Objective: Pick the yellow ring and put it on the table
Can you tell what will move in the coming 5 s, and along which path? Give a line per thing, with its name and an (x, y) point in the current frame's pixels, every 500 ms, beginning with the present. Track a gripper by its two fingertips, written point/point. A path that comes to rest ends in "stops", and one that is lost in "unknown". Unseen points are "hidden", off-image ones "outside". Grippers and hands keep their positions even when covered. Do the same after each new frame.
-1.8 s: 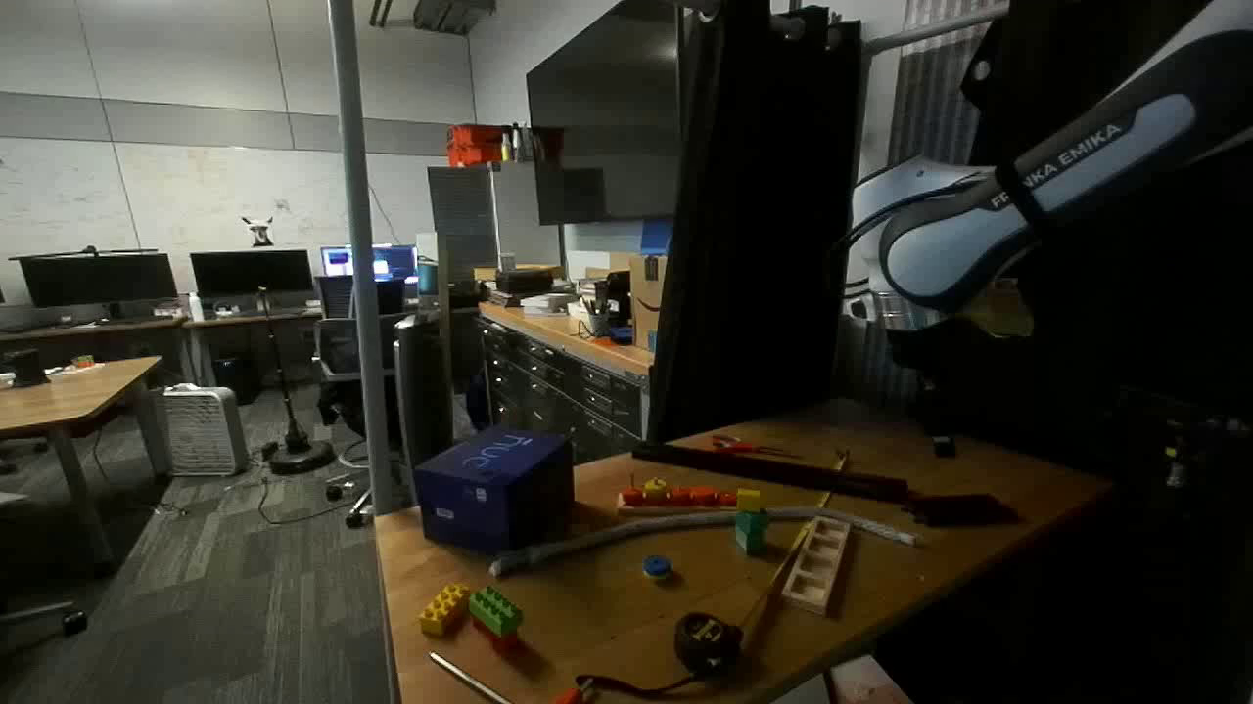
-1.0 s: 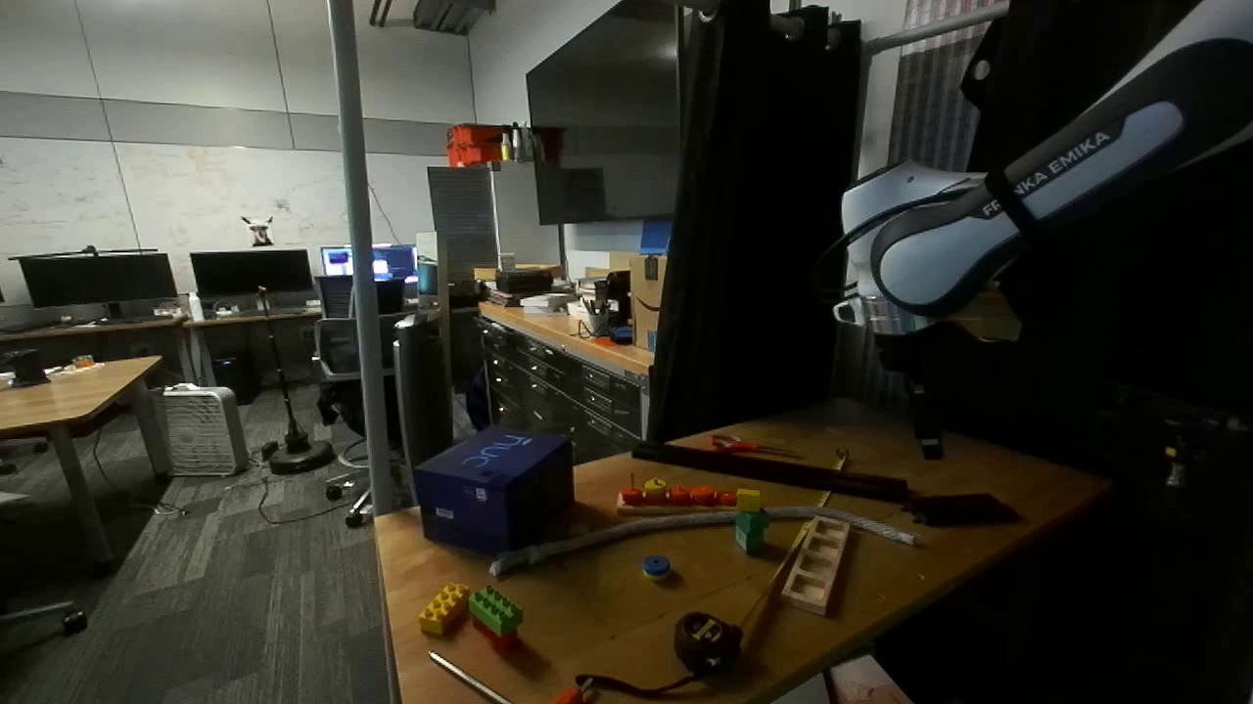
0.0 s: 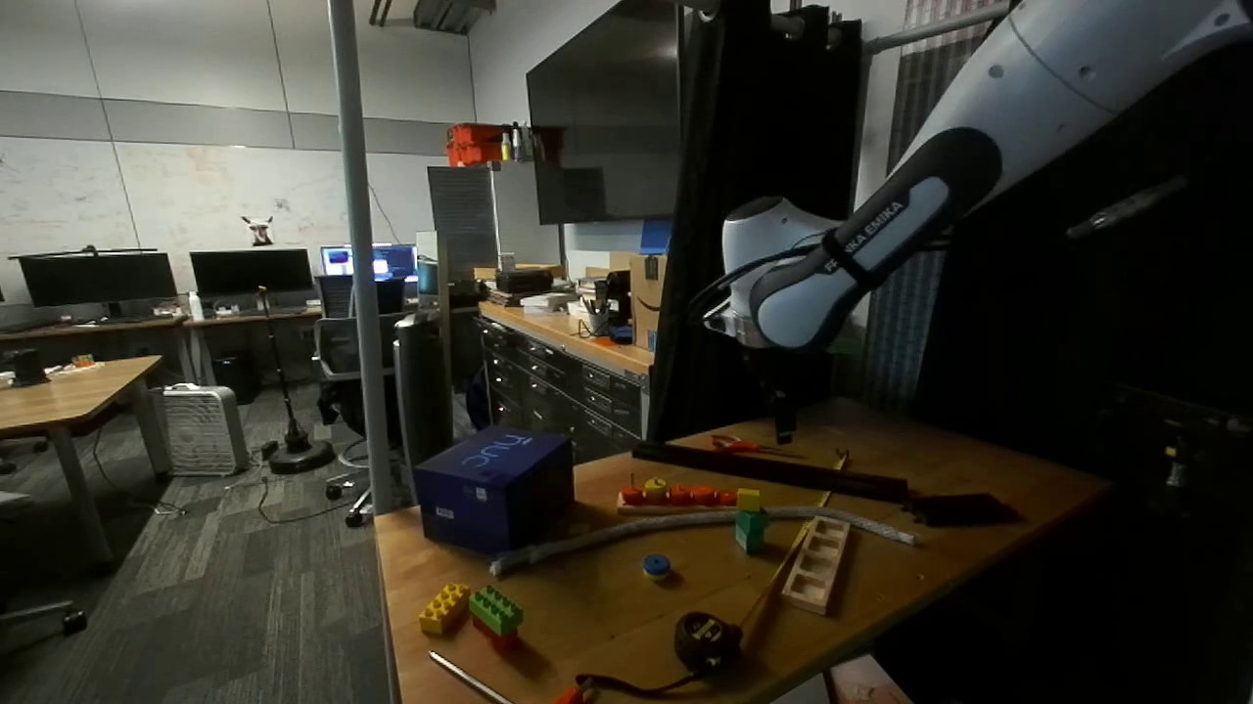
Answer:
gripper: (771, 403)/(784, 439) (727, 414)/(736, 446) (699, 428)/(702, 456) (684, 454)/(687, 480) (668, 465)/(671, 490) (660, 472)/(662, 495) (658, 476)/(661, 499) stops

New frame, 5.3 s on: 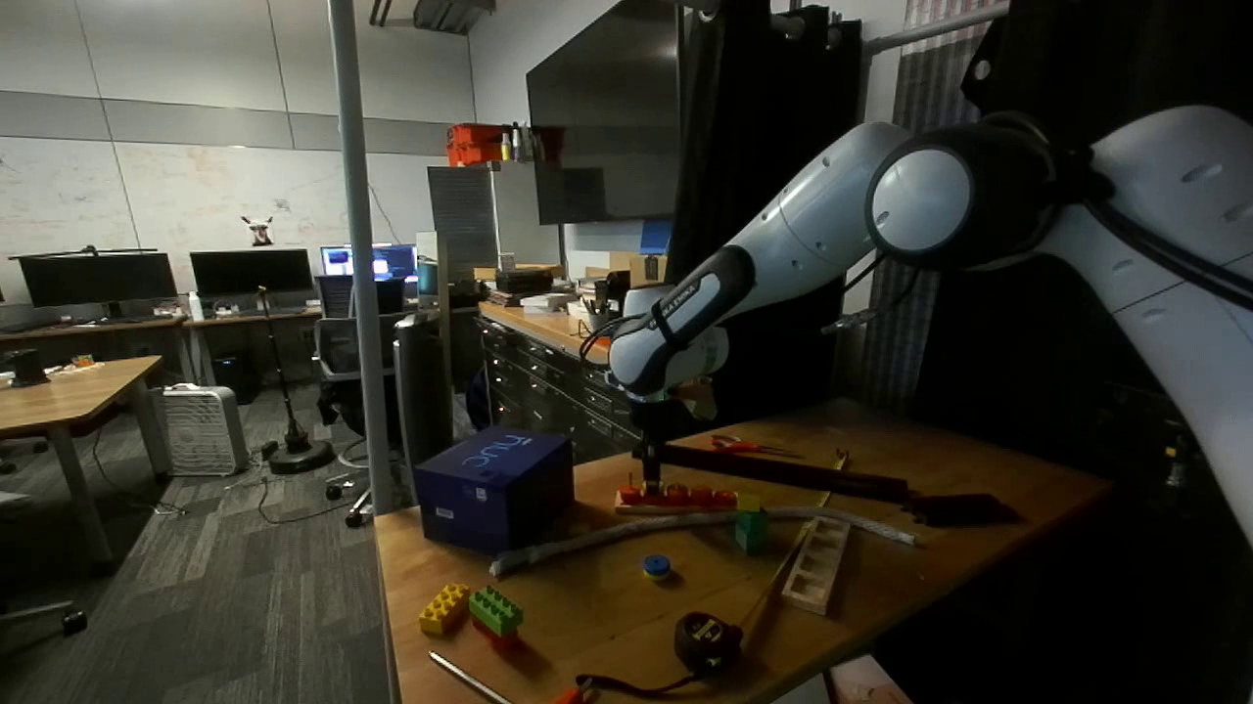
yellow ring: (652, 487) (654, 485) (664, 481) (668, 477) (661, 479) (652, 509) (642, 543) (642, 553) stops
blue ring: (656, 565) (656, 565) (656, 565) (656, 565) (656, 565) (656, 565) (656, 565) (665, 572) (679, 583) stops
gripper: (653, 481)/(653, 493) (655, 479)/(654, 491) (670, 477)/(670, 488) (671, 475)/(671, 485) (665, 469)/(665, 478) (654, 513)/(655, 523) (640, 542)/(642, 552) (644, 546)/(647, 561) (645, 527)/(650, 552) (661, 449)/(652, 479) (723, 375)/(695, 407)

